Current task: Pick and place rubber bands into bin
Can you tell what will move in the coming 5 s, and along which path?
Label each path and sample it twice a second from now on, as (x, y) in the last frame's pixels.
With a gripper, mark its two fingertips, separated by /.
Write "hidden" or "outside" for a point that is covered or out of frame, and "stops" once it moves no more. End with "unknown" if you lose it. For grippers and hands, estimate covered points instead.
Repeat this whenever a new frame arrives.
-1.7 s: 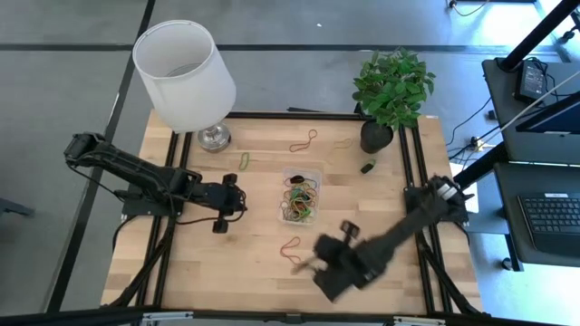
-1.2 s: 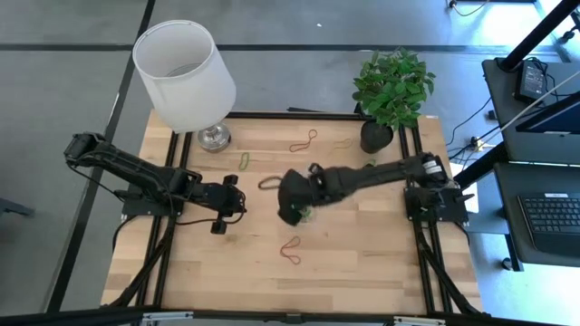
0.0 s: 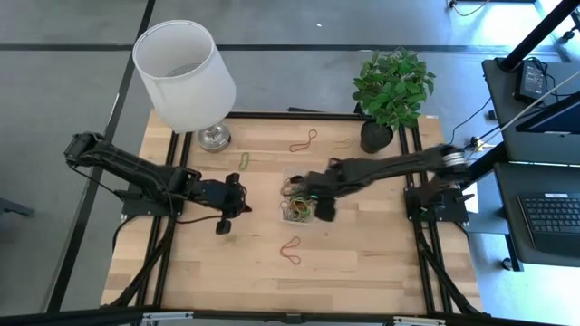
robot's left gripper: (251, 211)/(251, 211) (270, 192)/(270, 192) (302, 153)/(302, 155) (305, 136)/(308, 144) (300, 140)/(301, 146) (290, 146)/(291, 150) (295, 154)/(295, 154) (306, 149)/(308, 152) (316, 140)/(323, 147) (307, 138)/(312, 144) (275, 136)/(277, 139)
robot's right gripper: (321, 197)/(324, 186) (355, 216)/(358, 208) (358, 223)/(361, 216) (354, 212)/(359, 206) (354, 208)/(359, 203) stops

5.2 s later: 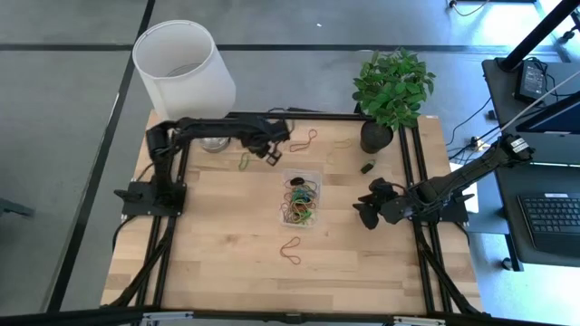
green rubber band: (244, 161) hidden hidden hidden hidden (303, 204) stops
robot's left gripper: (258, 147)/(261, 149) (242, 162)/(249, 165) (248, 172)/(248, 172) (296, 171)/(296, 171) (303, 191)/(304, 194) (290, 179)/(291, 188) (257, 177)/(259, 185) (245, 179)/(246, 186) stops
robot's right gripper: (353, 206)/(358, 200) (353, 206)/(358, 200) (353, 207)/(358, 201) (352, 208)/(357, 201) (349, 207)/(353, 201) (328, 189)/(333, 183) (288, 153)/(296, 148) (287, 150)/(297, 147) (287, 149)/(299, 146) (289, 153)/(306, 149) (293, 155)/(310, 152)

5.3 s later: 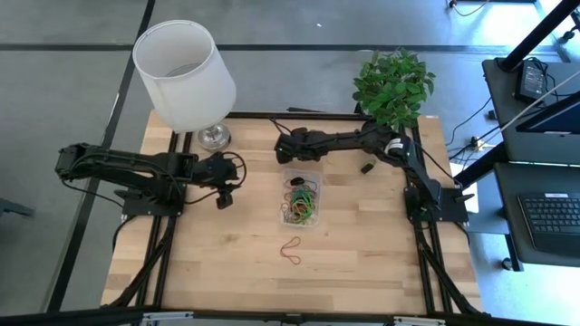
clear plastic bin: (300, 198) (300, 198) (300, 198) (301, 204) (304, 212) stops
green rubber band: (303, 204) (303, 204) (303, 204) (305, 208) (308, 216) (308, 216) hidden hidden hidden hidden (308, 216)
robot's left gripper: (239, 180)/(241, 186) (238, 181)/(240, 188) (239, 181)/(240, 188) (239, 176)/(241, 183) (240, 178)/(242, 184) (247, 181)/(249, 187) (251, 185)/(253, 191) (251, 184)/(253, 191) (250, 178)/(253, 184) stops
robot's right gripper: (293, 153)/(309, 150) (294, 147)/(310, 147) (300, 150)/(300, 150) (300, 154)/(300, 154) (304, 156)/(304, 156) (311, 188)/(311, 188) (304, 215)/(305, 214) (304, 214)/(308, 205) (304, 204)/(309, 196) (316, 224)/(321, 218) (347, 230)/(347, 230)

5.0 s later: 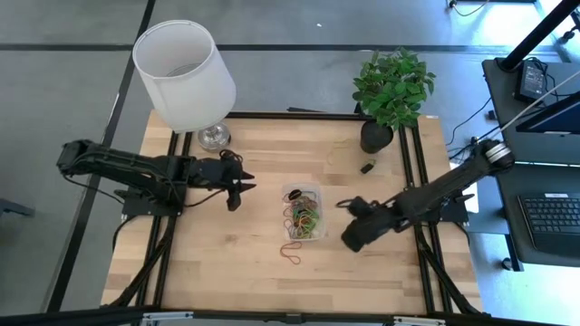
robot's left gripper: (255, 178)/(256, 185) (266, 179)/(268, 187) stops
robot's right gripper: (347, 230)/(347, 230) (366, 174)/(367, 174) (367, 167)/(369, 167) (362, 164)/(374, 164) (364, 170)/(374, 171) (362, 181)/(363, 181) (359, 177)/(359, 177) (360, 181)/(362, 181) stops

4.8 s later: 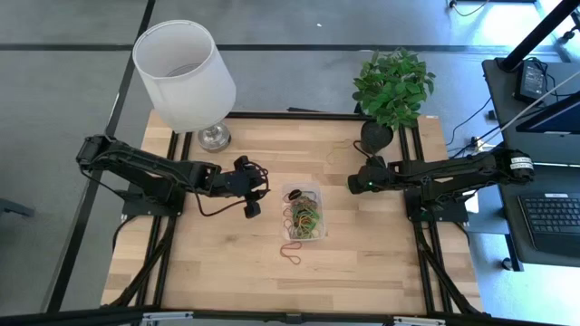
robot's left gripper: (268, 182)/(270, 190) (268, 182)/(270, 190) (268, 182)/(270, 190) (268, 183)/(270, 190) (268, 183)/(271, 190) (268, 184)/(271, 191) (269, 184)/(270, 192) (259, 183)/(259, 191) (251, 187)/(250, 195) (250, 186)/(249, 194) (269, 202)/(270, 210)
robot's right gripper: (360, 183)/(361, 183) (360, 183)/(362, 183) (364, 189)/(365, 189) (359, 189)/(366, 189) (363, 189)/(363, 189) (359, 184)/(359, 184) (328, 187)/(328, 187) (302, 211)/(302, 211) (299, 223)/(304, 219) (302, 220)/(309, 211) (350, 219)/(354, 213)

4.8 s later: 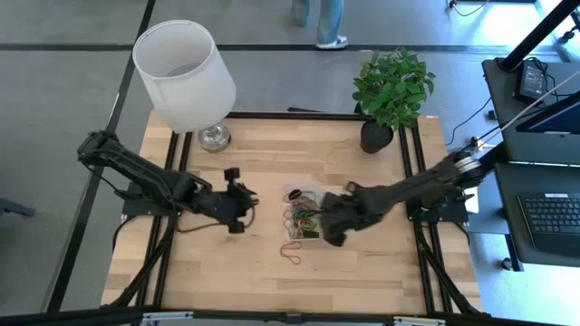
red rubber band: (290, 253) hidden hidden (290, 253) hidden hidden hidden hidden hidden hidden (301, 214)
robot's left gripper: (255, 194)/(256, 202) (287, 226)/(288, 235) (291, 265)/(292, 273) (289, 253)/(292, 260) (284, 248)/(287, 255) (284, 252)/(285, 255) (290, 257)/(290, 257) (308, 210)/(308, 211) (304, 203)/(304, 203) (306, 203)/(309, 210) (295, 197)/(297, 203)
robot's right gripper: (331, 217)/(334, 209) (365, 219)/(368, 213) (371, 218)/(373, 212) (371, 218)/(373, 212) (371, 218)/(372, 212) (371, 218)/(372, 212) (369, 216)/(371, 210) (368, 216)/(370, 210) (368, 216)/(370, 210) (367, 215)/(369, 209) (362, 209)/(365, 204)

